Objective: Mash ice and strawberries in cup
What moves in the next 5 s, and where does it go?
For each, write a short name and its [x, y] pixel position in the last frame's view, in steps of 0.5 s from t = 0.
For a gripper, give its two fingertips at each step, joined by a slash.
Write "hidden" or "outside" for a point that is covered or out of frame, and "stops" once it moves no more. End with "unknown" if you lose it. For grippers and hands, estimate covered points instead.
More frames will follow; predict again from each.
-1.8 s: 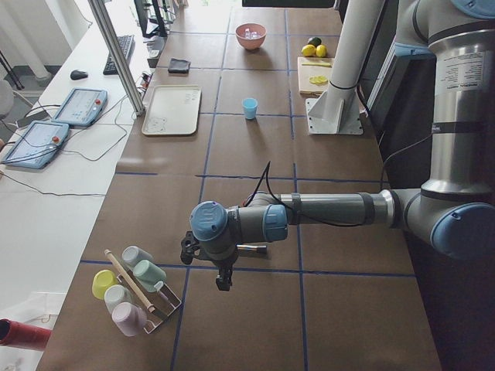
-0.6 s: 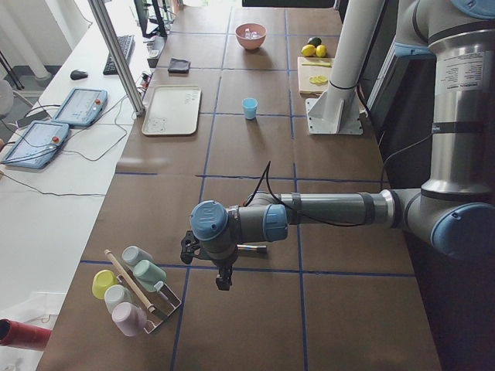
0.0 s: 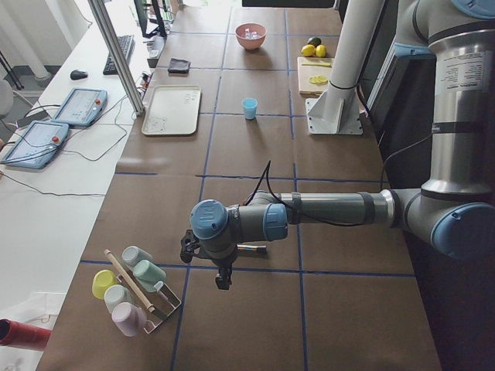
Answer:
robot's right gripper: outside outside [250, 11]/[249, 6] [254, 25]/[254, 19] [255, 33]/[255, 27] [256, 35]/[255, 29] [255, 35]/[254, 29] [255, 36]/[255, 30] [256, 35]/[255, 33] [255, 27]/[255, 26] [252, 22]/[252, 21]

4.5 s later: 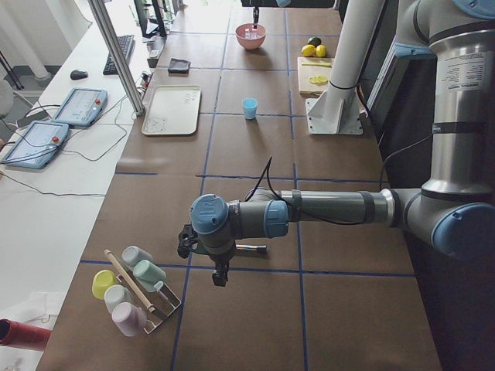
clear ice cube: [255, 29] [253, 43] [252, 58] [250, 72] [249, 84] [249, 95] hidden hidden hidden hidden hidden
robot's right gripper: [255, 27]/[255, 26] [253, 23]/[252, 21] [242, 35]/[242, 34] [250, 71]/[250, 69] [250, 91]/[250, 89] [249, 98]/[250, 95] [249, 99]/[250, 96] [249, 100]/[251, 92] [248, 99]/[251, 89] [243, 74]/[246, 66] [241, 33]/[242, 26]

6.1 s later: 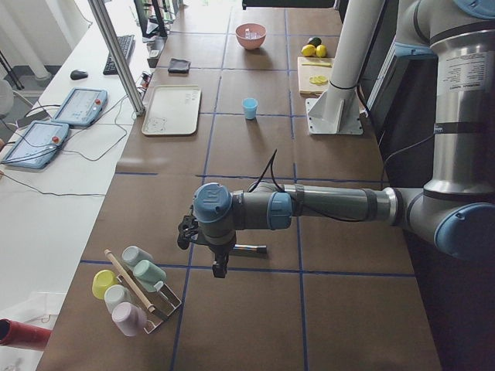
robot's right gripper: [244, 9]/[244, 2] [244, 20]/[245, 14] [248, 25]/[248, 18] [248, 30]/[248, 24] stops

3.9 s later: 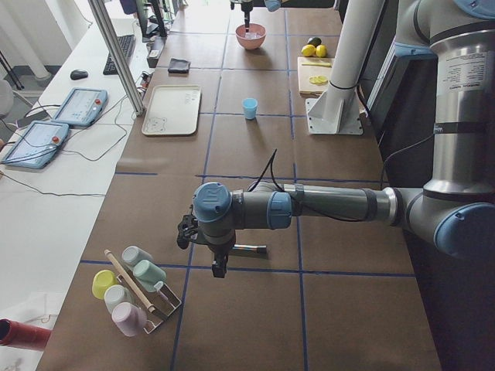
clear ice cube: [247, 32] [247, 32] [247, 32] [247, 32] [247, 32] [248, 30] [252, 23] [245, 27] [244, 52] [246, 81] [247, 96]
robot's right gripper: [247, 30]/[247, 25] [247, 30]/[247, 26] [247, 30]/[247, 26] [248, 31]/[248, 27] [248, 32]/[248, 27] [248, 31]/[248, 29] [252, 23]/[252, 21] [246, 21]/[246, 19] [242, 48]/[242, 46] [246, 81]/[247, 78] [247, 98]/[248, 95]

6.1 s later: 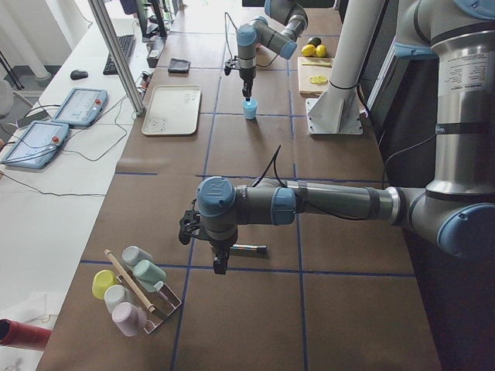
robot's right gripper: [248, 100]/[249, 96] [247, 101]/[250, 91] [245, 90]/[249, 80] [245, 49]/[247, 41] [248, 25]/[248, 19] [248, 20]/[249, 14] [246, 31]/[247, 24] [246, 36]/[248, 30] stops

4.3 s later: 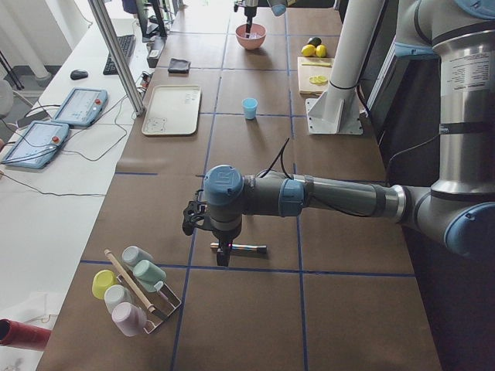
clear ice cube: [247, 36] [247, 36] [246, 34] [243, 30] [240, 30] [243, 57] [247, 84] hidden hidden hidden hidden
robot's right gripper: [248, 36]/[249, 32] [247, 37]/[248, 32] [247, 36]/[248, 34] [247, 29]/[247, 27] [239, 28]/[239, 26] [242, 54]/[243, 52] [249, 84]/[250, 81] [249, 98]/[249, 95] [249, 99]/[249, 95] [248, 100]/[250, 89] [245, 96]/[248, 85]

